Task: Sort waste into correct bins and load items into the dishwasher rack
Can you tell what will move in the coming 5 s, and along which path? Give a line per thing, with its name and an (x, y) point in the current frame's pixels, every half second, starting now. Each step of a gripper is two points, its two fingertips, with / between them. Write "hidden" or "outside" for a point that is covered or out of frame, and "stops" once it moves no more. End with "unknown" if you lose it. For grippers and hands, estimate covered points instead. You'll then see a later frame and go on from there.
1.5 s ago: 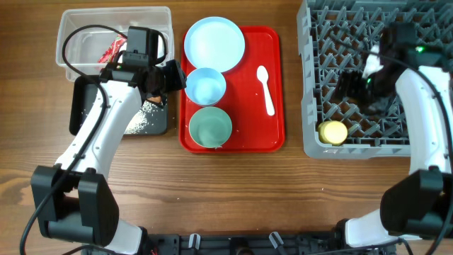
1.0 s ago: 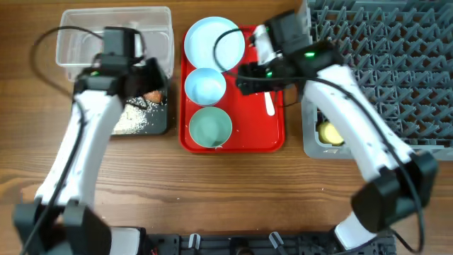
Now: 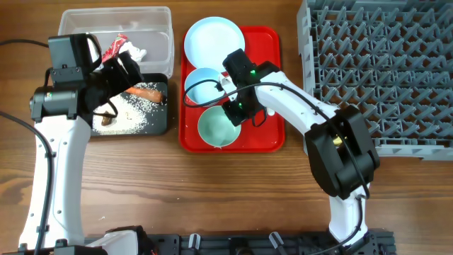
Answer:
green bowl: (219, 126) (292, 84) (365, 43) (355, 36) (345, 30) (335, 36) (327, 42) (326, 42) (326, 42) (326, 42) hidden
light blue bowl: (205, 87) (205, 87) (205, 87) (205, 87) (205, 87) (205, 87) (205, 87) (205, 87) (205, 87) (221, 80) (261, 62)
robot's right gripper: (235, 118)/(235, 118) (289, 66)/(289, 66) (377, 38)/(378, 38) (367, 7)/(367, 7) (354, 14)/(354, 14) (334, 26)/(346, 13) (312, 18)/(330, 5) (258, 38)/(283, 21) (216, 67)/(234, 70) (224, 88)/(228, 89) (232, 93)/(232, 93)

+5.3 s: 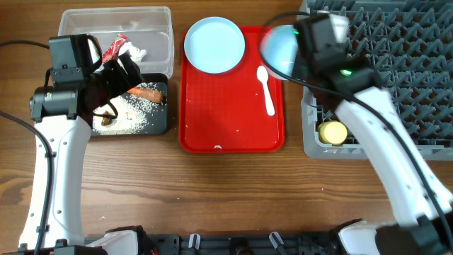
light blue bowl: (285, 52) (334, 62) (362, 69) (362, 69) (362, 73) (354, 75) (346, 84) (337, 94) (331, 102) stops
robot's right gripper: (315, 58)/(316, 58) (373, 62)/(373, 62) (368, 56)/(368, 56) (367, 58)/(367, 58) (372, 67)/(372, 66) (359, 70)/(359, 69) (334, 77)/(338, 72) (290, 93)/(314, 67) (219, 87)/(244, 71) (205, 29)/(236, 31) (227, 55)/(239, 58)

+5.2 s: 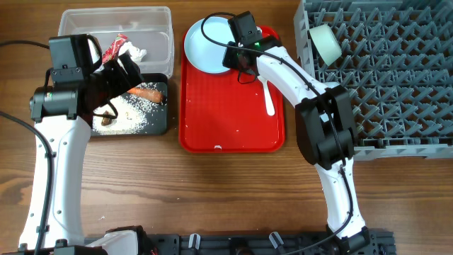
light blue plate: (214, 45) (212, 57) (224, 50) (275, 22) (371, 20) (381, 36) (375, 36) (365, 45) (369, 44) stops
robot's right gripper: (229, 58)/(240, 62) (236, 67)/(237, 67) (252, 59)/(253, 59) (313, 0)/(313, 0) outside (424, 18)/(424, 18) (414, 20)/(414, 20) (390, 23)/(407, 20) (358, 14)/(387, 10) (251, 64)/(266, 62) (256, 85)/(268, 84)

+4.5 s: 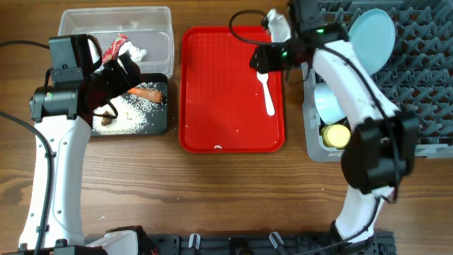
white plastic spoon: (266, 90) (266, 90) (266, 90) (261, 89) (270, 70) (363, 82) (375, 99) (372, 110) (366, 125) (366, 125) hidden
robot's right gripper: (251, 64)/(266, 62) (256, 85)/(268, 84) (260, 86)/(266, 86) (260, 84)/(260, 84) (269, 63)/(270, 63) (362, 76)/(363, 75) (381, 92)/(382, 92) (367, 93)/(374, 91) (355, 84)/(397, 81) (363, 91)/(405, 103) (360, 89)/(405, 92)

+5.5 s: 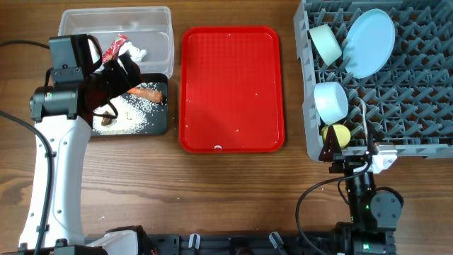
robot's left gripper: (105, 87)/(138, 69) (105, 87)/(138, 69) (105, 87)/(138, 69) (96, 80)/(131, 66) (109, 130)/(143, 123) (107, 132)/(141, 127) (112, 138)/(145, 132) stops

